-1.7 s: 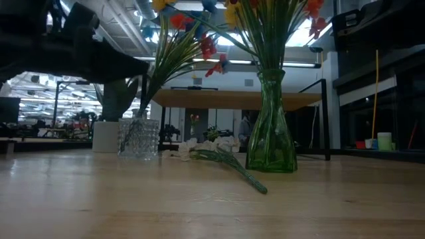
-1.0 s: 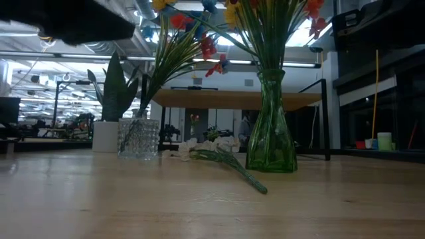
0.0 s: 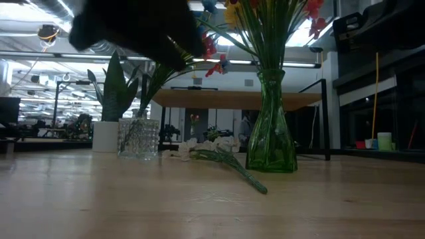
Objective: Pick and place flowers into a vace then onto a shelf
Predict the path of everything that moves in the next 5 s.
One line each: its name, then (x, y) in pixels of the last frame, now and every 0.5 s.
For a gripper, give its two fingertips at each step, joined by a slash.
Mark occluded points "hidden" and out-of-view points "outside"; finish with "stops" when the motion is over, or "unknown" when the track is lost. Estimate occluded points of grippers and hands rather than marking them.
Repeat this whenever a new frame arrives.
white flower bunch: (214, 157) (214, 157) (214, 157) (213, 157) (210, 157) (202, 156) (191, 158) (149, 159) (88, 157) (63, 156) (63, 155)
robot's left gripper: (183, 64)/(197, 53) (221, 99)/(239, 88) (243, 108)/(260, 100) (241, 149)/(258, 144) (224, 167)/(239, 166) (191, 179)/(205, 180) (148, 188)/(157, 192) (76, 199)/(77, 200) outside outside outside

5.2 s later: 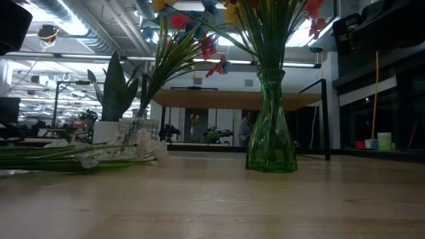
white flower bunch: (63, 155) (63, 156) (63, 138) (66, 110) (66, 72) (72, 46) (103, 19) (116, 3) (116, 1) (106, 17) (124, 11)
robot's left gripper: outside outside outside outside outside outside (42, 0)/outside outside outside (110, 24)/(110, 24) (143, 3)/(144, 3)
robot's right gripper: (357, 28)/(355, 29) (356, 27)/(354, 27) (355, 22)/(353, 22) (355, 20)/(353, 20) (355, 20)/(353, 20) (355, 20)/(353, 20) (355, 21)/(353, 22) (355, 21)/(353, 22) (354, 17)/(352, 17) (350, 10)/(348, 10) (320, 20)/(319, 20)

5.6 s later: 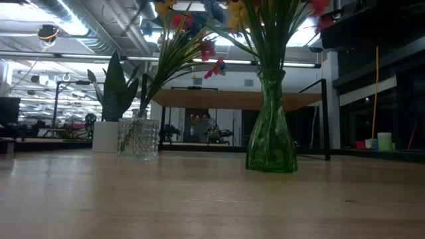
white flower bunch: (146, 3) (139, 3) (134, 5) (142, 15) (144, 25) (147, 32) (150, 39) (153, 46) (154, 49) (154, 55) (154, 56)
robot's left gripper: outside outside outside (148, 23)/(148, 23) (148, 37)/(148, 37) (151, 51)/(151, 50) (153, 61)/(153, 61) (152, 69)/(153, 66) (149, 71)/(149, 68) (140, 50)/(140, 46) (113, 34)/(112, 31)

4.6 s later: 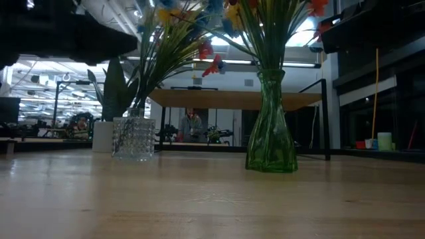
green glass vase with flowers: (271, 121) (271, 121) (271, 121) (271, 121) (271, 121) (271, 121) (271, 121) (271, 121) (271, 121) (273, 120) (289, 111)
robot's left gripper: (136, 45)/(136, 41) (106, 30)/(105, 27) (96, 40)/(96, 40) (100, 47)/(99, 47) (99, 51)/(99, 51) (107, 59)/(107, 59) (108, 68)/(108, 68) stops
robot's right gripper: (323, 30)/(322, 30) (322, 26)/(321, 27) (339, 30)/(338, 30) (363, 26)/(362, 27) (357, 8)/(355, 9) (365, 42)/(346, 51) (324, 55)/(302, 70) (280, 74)/(270, 86) (257, 76)/(250, 85) (253, 81)/(251, 85) (271, 73)/(268, 78)

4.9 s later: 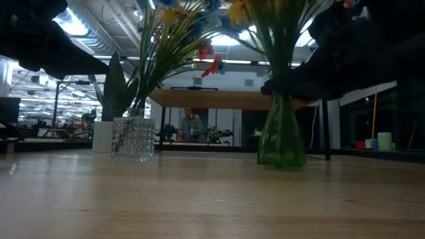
green glass vase with flowers: (282, 118) (321, 81) (338, 51) (344, 16) (326, 10) (302, 28) (288, 45) (286, 57) (286, 68) (286, 74) (287, 74)
robot's right gripper: (263, 81)/(261, 85) (304, 41)/(297, 48) (327, 7)/(318, 17) outside outside outside/(287, 4) (280, 23)/(283, 26) (271, 44)/(275, 46) (274, 54)/(278, 56) (274, 57)/(278, 59) (274, 58)/(279, 61)

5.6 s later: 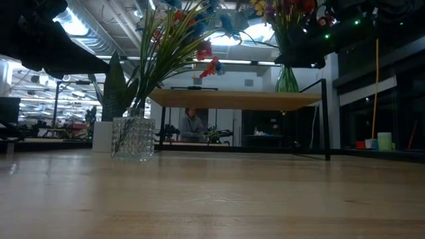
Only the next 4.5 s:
robot's right gripper: (274, 59)/(280, 62) (274, 58)/(282, 63) (278, 57)/(286, 61) (285, 54)/(293, 59) (300, 34)/(302, 45) (317, 12)/(308, 27) (316, 19)/(307, 32) (321, 38)/(312, 46) (299, 46)/(298, 47) (289, 54)/(288, 54)

